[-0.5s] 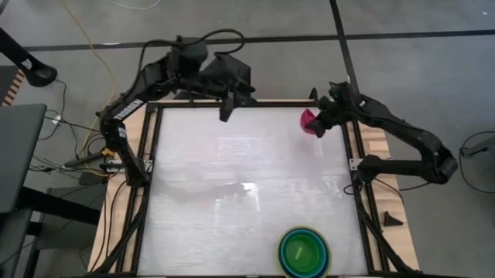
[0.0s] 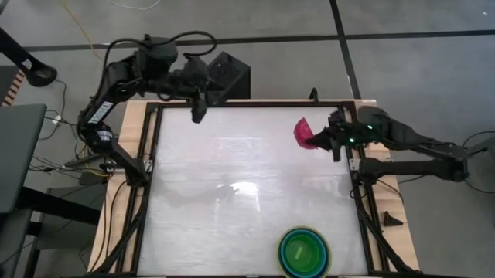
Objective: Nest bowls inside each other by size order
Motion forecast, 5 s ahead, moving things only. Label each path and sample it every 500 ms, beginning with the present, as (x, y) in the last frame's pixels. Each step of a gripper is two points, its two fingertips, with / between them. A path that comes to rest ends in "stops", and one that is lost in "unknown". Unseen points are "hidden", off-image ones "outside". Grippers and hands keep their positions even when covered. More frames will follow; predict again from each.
small pink bowl: (305, 134) (307, 170) (309, 205) (308, 230) (301, 236) (295, 242) (297, 247) stops
robot's left gripper: (226, 88)/(228, 98) (206, 96)/(208, 105) (206, 109)/(210, 117) (209, 115)/(213, 121) (207, 112)/(212, 118) (207, 112)/(212, 118) (205, 115)/(210, 123) (194, 116)/(196, 125) (169, 121)/(170, 129) (184, 138)/(185, 144) (196, 148)/(197, 154)
robot's right gripper: (305, 140)/(305, 139) (309, 171)/(308, 169) (315, 230)/(314, 229) (314, 254)/(314, 251) (312, 274)/(311, 272) (298, 263)/(298, 260) (291, 270)/(293, 252) (288, 216)/(293, 198) (311, 177)/(316, 162) (311, 176)/(312, 166) (297, 172)/(298, 164)

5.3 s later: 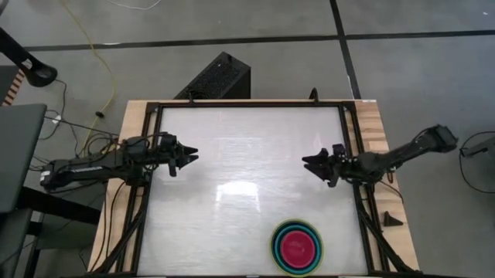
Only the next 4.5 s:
robot's right gripper: (302, 166)/(300, 159) (314, 153)/(313, 146) (313, 158)/(313, 152) (312, 161)/(313, 156) (308, 170)/(310, 163) stops

